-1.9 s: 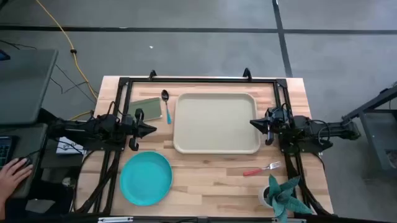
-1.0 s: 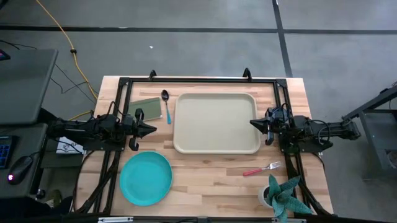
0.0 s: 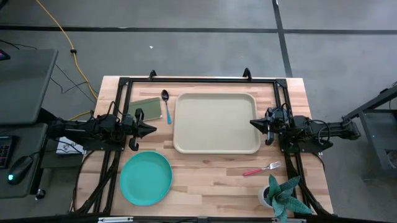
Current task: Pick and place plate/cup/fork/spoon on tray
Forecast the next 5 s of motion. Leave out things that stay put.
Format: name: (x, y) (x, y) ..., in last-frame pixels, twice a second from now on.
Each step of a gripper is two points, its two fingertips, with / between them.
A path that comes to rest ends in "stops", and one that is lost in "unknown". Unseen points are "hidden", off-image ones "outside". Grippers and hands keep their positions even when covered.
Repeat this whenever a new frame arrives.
robot's left gripper: (156, 130)/(156, 130) (156, 130)/(156, 130) (156, 130)/(156, 130) (156, 130)/(156, 130) (156, 130)/(156, 130) (156, 130)/(156, 130) (152, 123)/(152, 123) (169, 136)/(167, 142) (168, 159)/(164, 167) (167, 158)/(163, 166) (163, 159)/(160, 165)

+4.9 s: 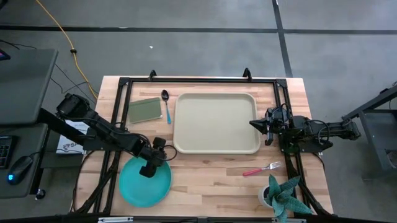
teal plate: (145, 180) (152, 181) (158, 182) (197, 148) (215, 128) (214, 124) stops
robot's left gripper: (164, 159)/(160, 166) (161, 164)/(161, 164) (165, 154)/(165, 154) (200, 119)/(200, 119) (209, 104)/(209, 104) (206, 104)/(206, 104) (206, 103)/(206, 104) (204, 100)/(205, 102) (203, 83)/(206, 87) (186, 102)/(187, 108) (175, 118)/(174, 124)

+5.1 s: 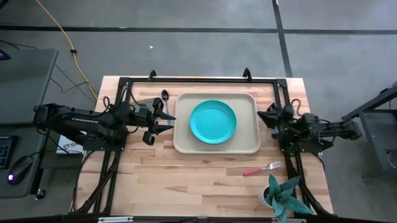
blue cup: (274, 120) (274, 120) (274, 120) (274, 120) (274, 120) (275, 118) (278, 111) (282, 104) (269, 102) (252, 102) (245, 102)
robot's right gripper: (258, 113)/(258, 113) (250, 100)/(250, 99) (270, 110)/(276, 106) (269, 122)/(277, 119) (267, 120)/(276, 117) (267, 120)/(276, 118) (270, 120)/(275, 118) (272, 113)/(272, 113) (250, 102)/(250, 102) (239, 110)/(239, 110) (241, 110)/(241, 110)

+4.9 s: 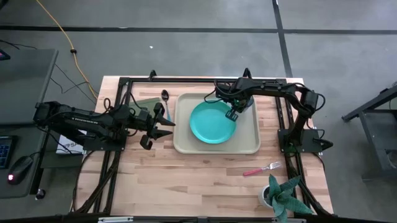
robot's left gripper: (175, 126)/(172, 132) (175, 126)/(172, 132) (175, 126)/(172, 132) (175, 126)/(172, 132) (175, 126)/(172, 132) (175, 126)/(173, 133) (176, 123)/(174, 130) (176, 121)/(175, 128) (172, 97)/(176, 101) (163, 91)/(167, 92) (163, 88)/(167, 90)
robot's right gripper: (239, 109)/(239, 109) (238, 110)/(238, 110) (238, 110)/(238, 110) (237, 111)/(239, 109) (237, 107)/(241, 102) (240, 102)/(244, 97) (227, 112)/(230, 106) stops

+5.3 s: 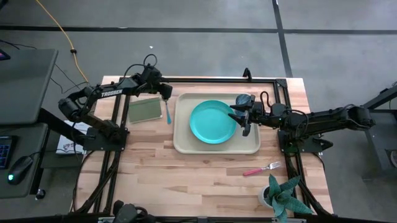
spoon with blue handle: (167, 107) (167, 107) (167, 107) (167, 106) (167, 106) (167, 106) (169, 107) (174, 110) (179, 113) (183, 117) (183, 123)
robot's left gripper: (163, 87)/(167, 88) (162, 88)/(166, 89) (161, 90)/(165, 92) (161, 91)/(165, 92) (165, 93)/(169, 94) (167, 93)/(167, 93) (168, 86)/(168, 86) (168, 82)/(168, 82) (179, 89)/(179, 89) (180, 104)/(180, 104) (177, 110)/(177, 110)

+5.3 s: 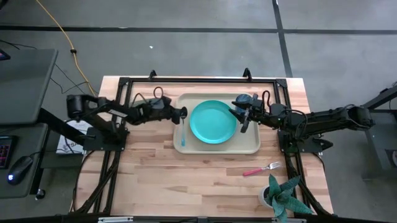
robot's left gripper: (184, 111)/(184, 111) (184, 110)/(184, 110) (181, 110)/(181, 110) (180, 111)/(180, 111) (180, 112)/(180, 112) (180, 112)/(181, 112) (180, 112)/(181, 113) (180, 111)/(181, 112) (180, 109)/(183, 111) (177, 93)/(179, 97) (166, 98)/(166, 104)
robot's right gripper: (229, 109)/(231, 103) (229, 110)/(231, 103) (229, 110)/(231, 103) (229, 110)/(231, 103) (229, 110)/(231, 103) (229, 110)/(231, 103) (229, 110)/(231, 103) (229, 110)/(231, 103) (229, 110)/(231, 103) (229, 108)/(232, 102) (229, 120)/(230, 112)

